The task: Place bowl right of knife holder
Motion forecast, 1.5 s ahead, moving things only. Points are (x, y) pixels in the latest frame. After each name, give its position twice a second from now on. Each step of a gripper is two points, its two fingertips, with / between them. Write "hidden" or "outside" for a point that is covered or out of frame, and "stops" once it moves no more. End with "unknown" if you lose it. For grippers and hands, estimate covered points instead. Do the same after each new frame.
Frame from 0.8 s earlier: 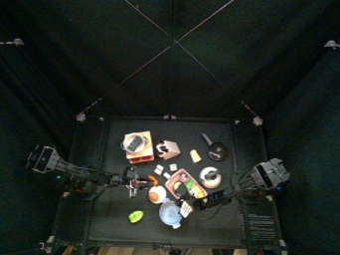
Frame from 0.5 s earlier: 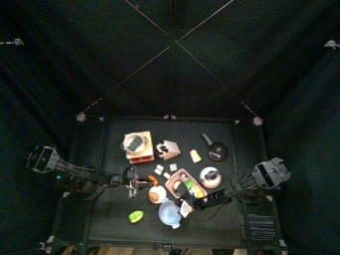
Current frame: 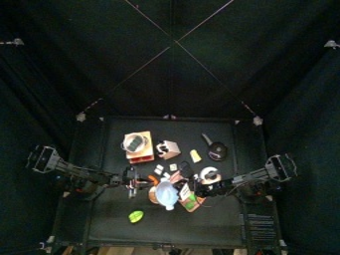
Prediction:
light blue bowl: (167, 194) (174, 168) (180, 145) (185, 137)
right gripper: (178, 195)/(175, 187) (183, 170)/(182, 164) (188, 148)/(188, 144) (190, 141)/(190, 136)

